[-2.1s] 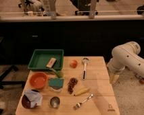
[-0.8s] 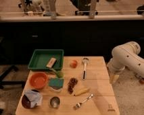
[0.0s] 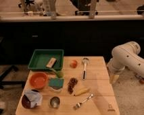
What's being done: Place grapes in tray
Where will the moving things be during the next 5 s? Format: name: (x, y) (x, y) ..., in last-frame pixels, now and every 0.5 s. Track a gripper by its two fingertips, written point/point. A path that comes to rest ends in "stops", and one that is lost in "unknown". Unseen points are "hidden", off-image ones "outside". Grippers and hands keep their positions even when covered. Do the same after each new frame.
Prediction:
robot's right gripper: (111, 83)/(107, 67) (111, 83)/(107, 67) (111, 83)/(107, 67) (111, 83)/(107, 67) (111, 83)/(107, 67) (111, 83)/(107, 67) (105, 85)/(98, 69) (99, 84)/(89, 70) (94, 84)/(82, 71) (93, 84)/(81, 71) (92, 84)/(79, 72)

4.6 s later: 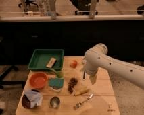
robot's right gripper: (93, 84)/(81, 72) (90, 83)/(77, 72) (82, 84)/(69, 75) (80, 86)/(67, 78) (80, 87)/(67, 79) (78, 87)/(65, 80) (75, 86)/(65, 81) (75, 86)/(65, 82) (76, 87)/(66, 83) (77, 88)/(67, 84) (75, 88)/(69, 85)

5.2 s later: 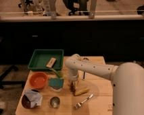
bunch of dark red grapes: (73, 86) (73, 84) (73, 81) (73, 79) (69, 76) (65, 74) (64, 74) (65, 75) (66, 72) (67, 69) (65, 67)
robot's right gripper: (73, 87)/(71, 86) (73, 85)/(72, 84) (74, 82)/(73, 82) (73, 78)/(72, 78) (71, 76)/(70, 75) (66, 73)/(65, 72) (65, 72)/(64, 72) (65, 73)/(64, 72) (67, 72)/(66, 72) (67, 69)/(67, 68) (67, 66)/(66, 65)

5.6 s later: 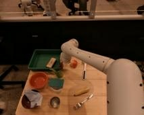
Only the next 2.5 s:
bunch of dark red grapes: (62, 65) (61, 65) (61, 64) (60, 64) (58, 63) (57, 63)
robot's right gripper: (63, 65)/(63, 64) (61, 65)/(61, 64) (62, 65)/(61, 64) (61, 63)/(61, 62) (59, 61)/(59, 60) (57, 61)/(57, 60)

